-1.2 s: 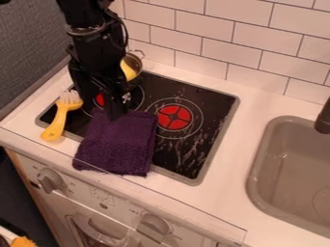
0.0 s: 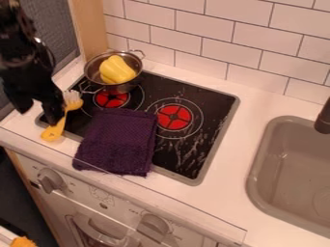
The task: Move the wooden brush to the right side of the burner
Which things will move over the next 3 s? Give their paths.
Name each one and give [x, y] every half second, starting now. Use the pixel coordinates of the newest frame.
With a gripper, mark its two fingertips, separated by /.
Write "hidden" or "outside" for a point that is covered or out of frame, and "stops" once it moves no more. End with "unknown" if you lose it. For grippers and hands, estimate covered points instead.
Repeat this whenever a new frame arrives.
yellow brush with white bristles: [63, 114] [63, 114] [62, 114] [61, 93] [101, 80] [192, 83] [212, 94]
black robot gripper: [54, 124]/[23, 112] [65, 130]/[33, 121] [67, 123]/[49, 120] [68, 103]/[51, 99] [110, 92]/[93, 86] [200, 96]/[183, 90] [219, 107]/[203, 102]

